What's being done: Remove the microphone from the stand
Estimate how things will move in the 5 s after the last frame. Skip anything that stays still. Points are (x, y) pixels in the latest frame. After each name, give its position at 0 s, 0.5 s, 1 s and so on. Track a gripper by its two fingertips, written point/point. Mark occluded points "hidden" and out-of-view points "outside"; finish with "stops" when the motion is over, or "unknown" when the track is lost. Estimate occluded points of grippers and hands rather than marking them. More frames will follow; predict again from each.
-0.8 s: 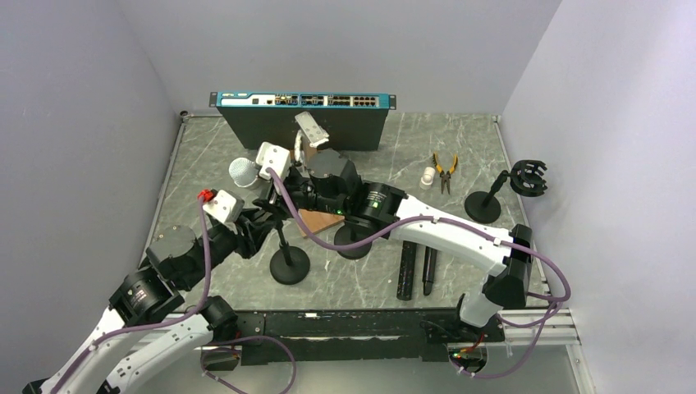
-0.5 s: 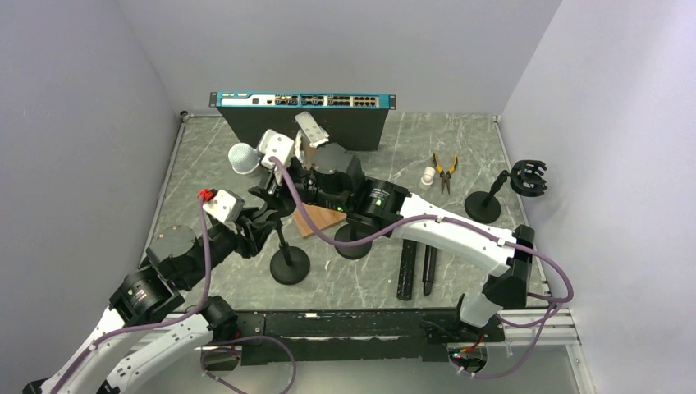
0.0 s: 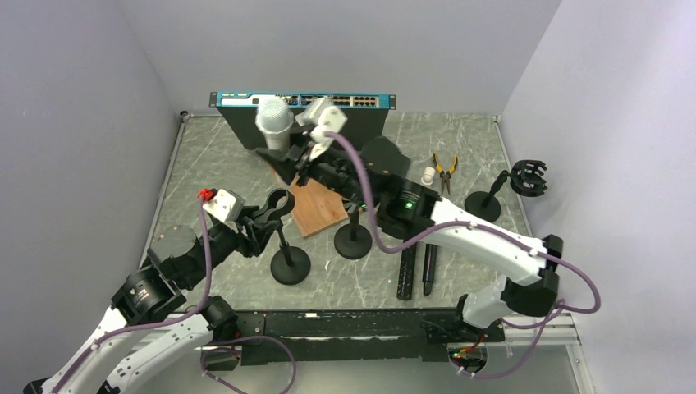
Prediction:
white microphone: (280, 140) (383, 167) (399, 217) (393, 247) (384, 258) stops
robot's left gripper: (262, 209)/(278, 220) (262, 210)/(278, 221) (257, 214)/(284, 234) (241, 201)/(271, 221) (250, 196)/(274, 210) (255, 197)/(274, 207) (265, 197)/(279, 204) (280, 204)/(288, 208) (275, 222)/(292, 227) (262, 207)/(287, 217) (245, 197)/(275, 210)
robot's right gripper: (257, 147)/(268, 133) (368, 159)/(382, 154) (394, 218)/(406, 219) (385, 250)/(396, 254) (376, 255)/(386, 259) (377, 256)/(388, 259) (376, 251)/(394, 257) (385, 224)/(406, 230) (393, 209)/(421, 215) (394, 202)/(426, 206) (396, 197)/(431, 197)

